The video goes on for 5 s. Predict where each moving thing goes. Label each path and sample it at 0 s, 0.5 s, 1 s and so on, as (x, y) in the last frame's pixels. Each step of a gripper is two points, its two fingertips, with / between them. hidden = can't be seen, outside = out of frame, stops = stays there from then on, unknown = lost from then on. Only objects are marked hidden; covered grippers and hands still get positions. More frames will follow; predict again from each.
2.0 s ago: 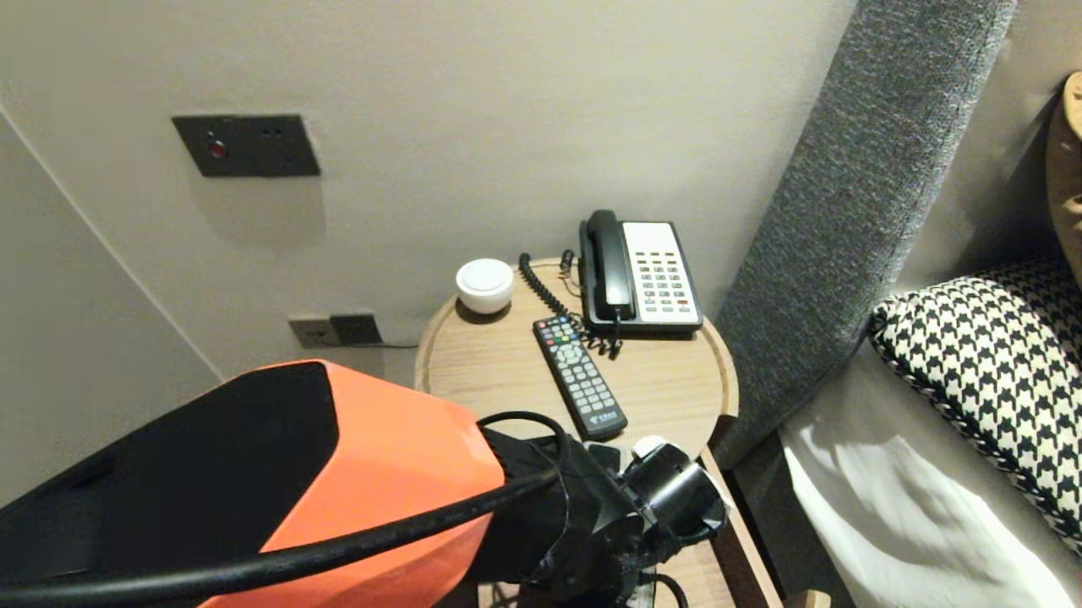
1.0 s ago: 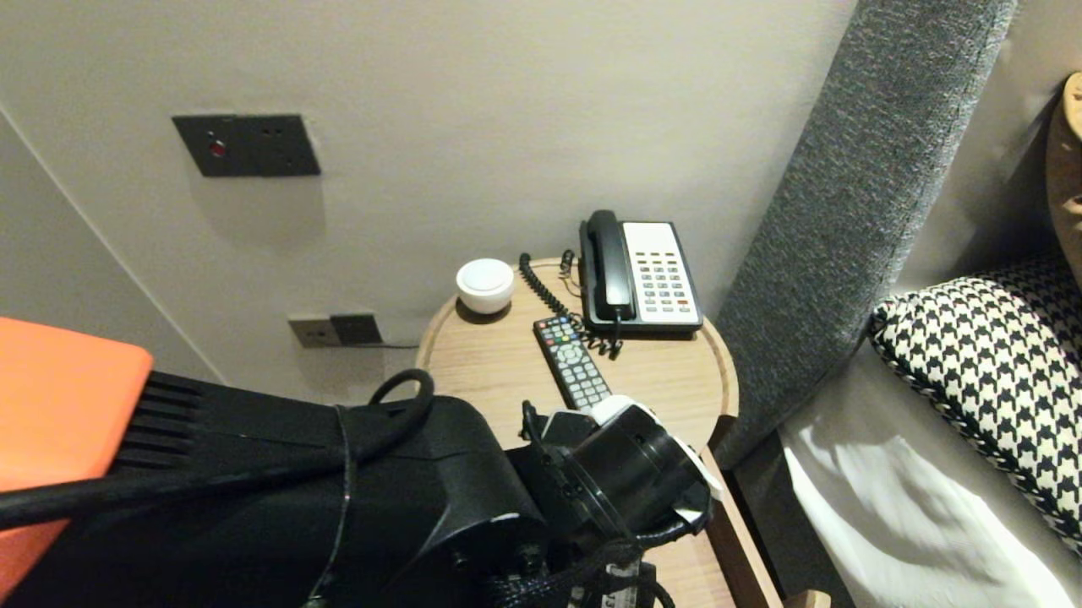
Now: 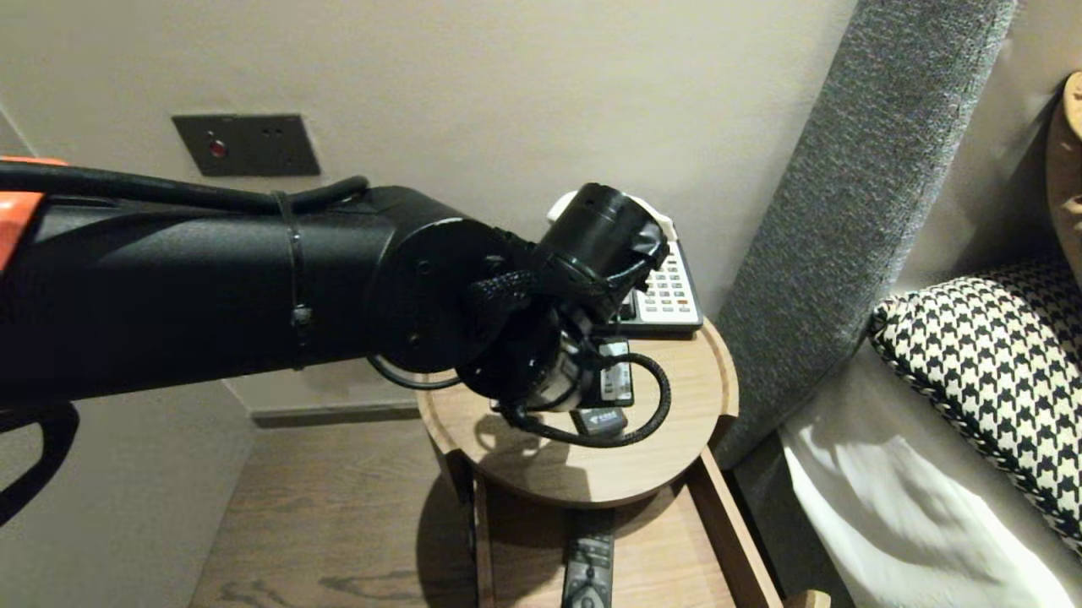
left gripper: (526, 370)/(617, 375) (540, 364)/(624, 370) (543, 371)/(622, 376) (546, 379)/(622, 384) (543, 389)/(618, 392) (533, 393)/(609, 397) (526, 393)/(600, 397) (515, 389)/(591, 392) (523, 387)/(597, 390) (529, 393)/(594, 396) (541, 399)/(587, 402)

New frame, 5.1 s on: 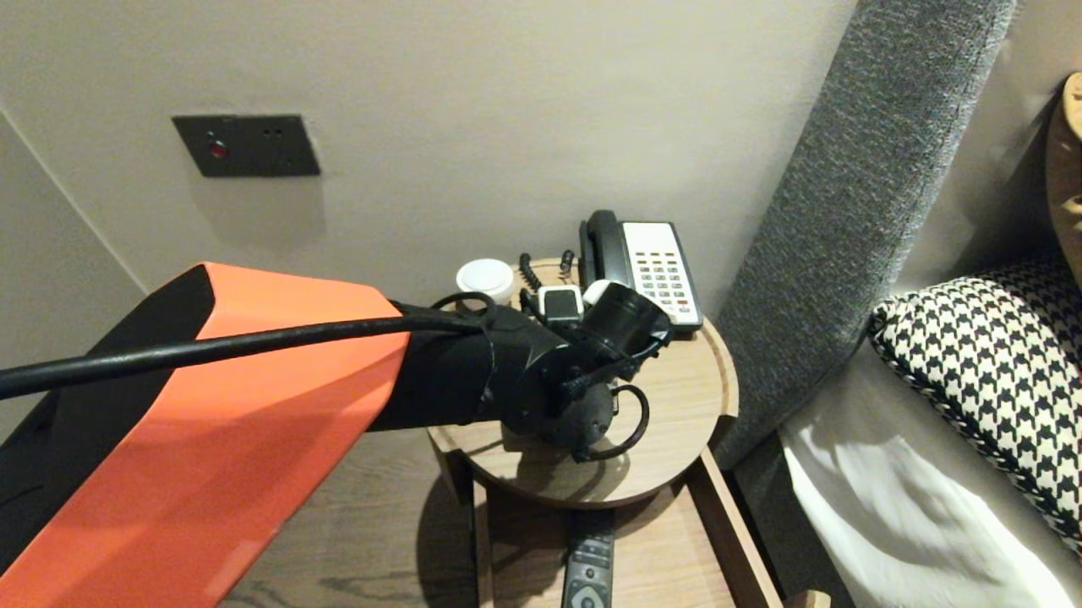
black remote with light grey buttons: hidden hidden (570, 388) (619, 453) (672, 524) (695, 547) hidden hidden hidden hidden hidden
left gripper: (544, 400)/(585, 404) (535, 376)/(580, 379) (543, 382)/(597, 386) (588, 441)/(652, 447) (638, 506)/(711, 515) (676, 554)/(750, 564) (698, 588)/(769, 598) (693, 593)/(759, 602) (683, 589)/(744, 597) (674, 581)/(731, 588) (665, 574)/(719, 581)

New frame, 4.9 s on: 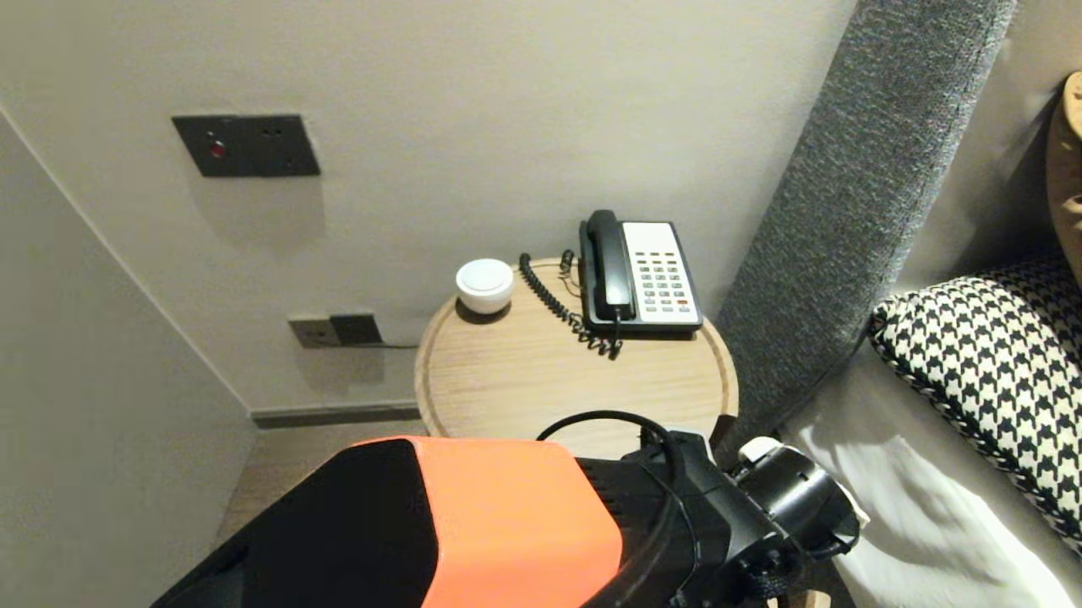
left gripper: (668, 576)/(722, 583) (658, 570)/(709, 575) (646, 562)/(693, 566) (644, 562)/(693, 566) (638, 562)/(711, 569) (633, 572)/(725, 583) (620, 594)/(717, 603) (562, 602)/(665, 606) (435, 598)/(540, 606) (297, 606)/(399, 606) (340, 606)/(416, 606)

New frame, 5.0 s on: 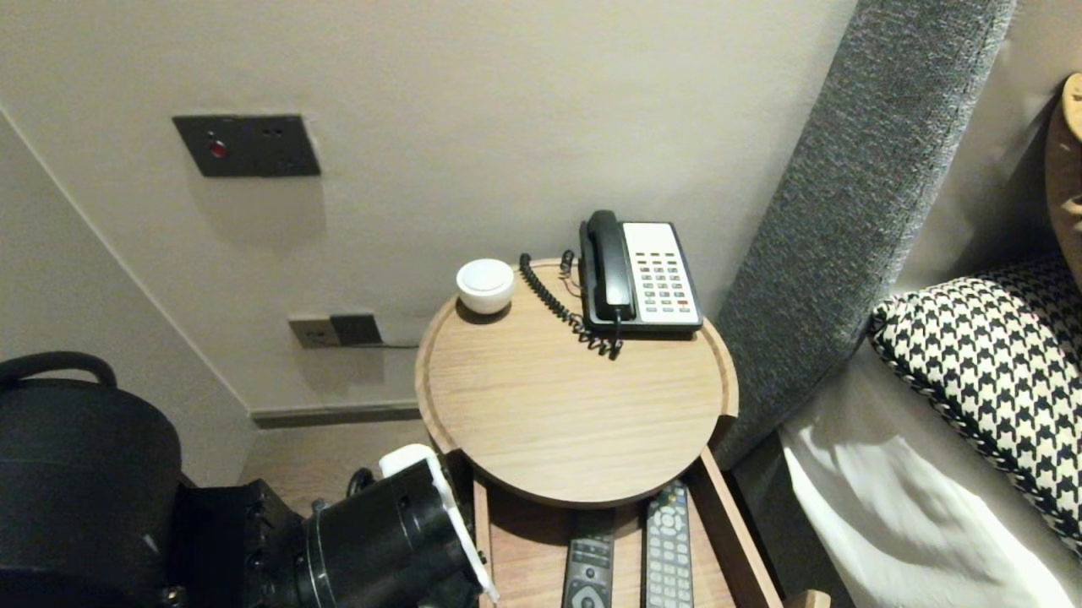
black remote with light grey buttons: (668, 554) (668, 554) (668, 554) (668, 554) (660, 534) (651, 508) (642, 483) hidden hidden hidden hidden
curved wooden drawer: (619, 578) (619, 578) (619, 578) (619, 578) (615, 567) (610, 553) (606, 539) (597, 515) (592, 500) stops
black remote with round pad: (588, 578) (588, 578) (588, 578) (588, 578) (582, 562) (574, 542) (566, 523) hidden hidden hidden hidden
left gripper: (340, 606)/(416, 606) (430, 606)/(467, 606) (472, 606)/(488, 606) (504, 606)/(516, 606) (511, 602)/(522, 602) (511, 593)/(521, 596) (511, 585)/(521, 589) (513, 549)/(523, 552) (515, 523)/(526, 526) (509, 506)/(520, 511) (364, 390)/(371, 396)

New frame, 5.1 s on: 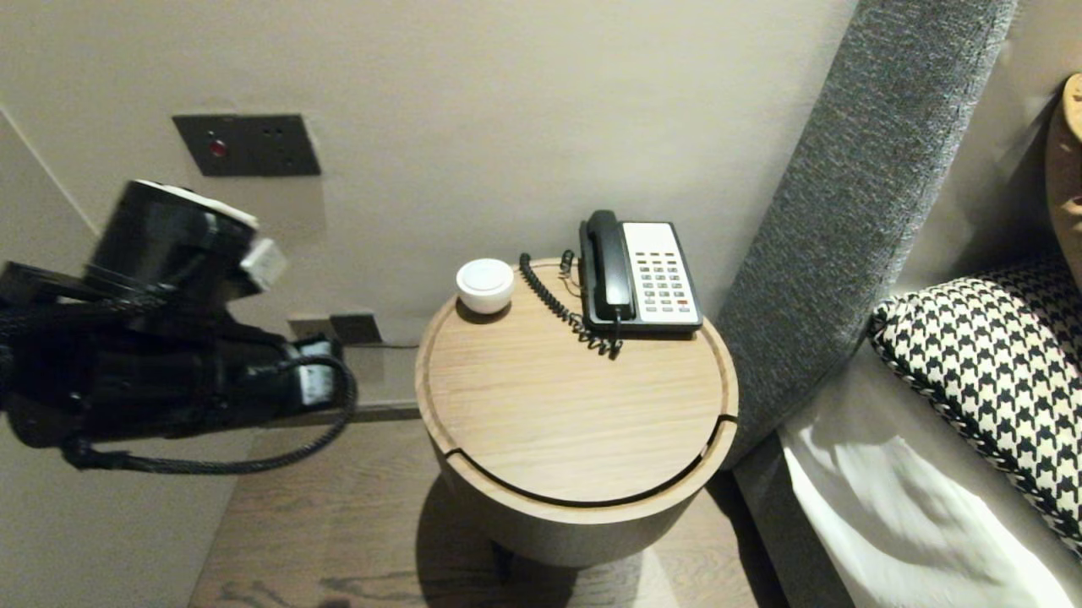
left gripper: (343, 373)/(350, 380) (70, 415)/(74, 422) outside outside outside outside outside outside outside outside outside

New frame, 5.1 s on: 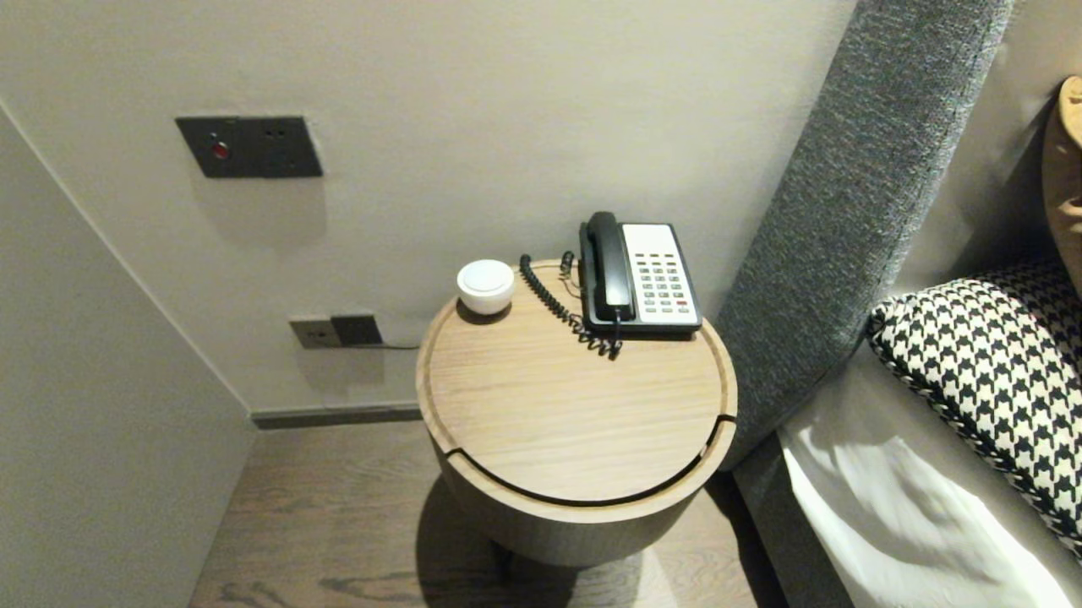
curved wooden drawer: (590, 493) (590, 493) (590, 493) (590, 493) (590, 493) (590, 493) (590, 493) (590, 493) (590, 495) (591, 500) (595, 517)
right gripper: outside outside outside (944, 343)/(949, 334) (861, 343)/(864, 334) (746, 349)/(748, 342) (692, 384)/(694, 376) (682, 415)/(682, 407) (693, 438)/(693, 429) (698, 451)/(698, 443) (709, 476)/(709, 468)

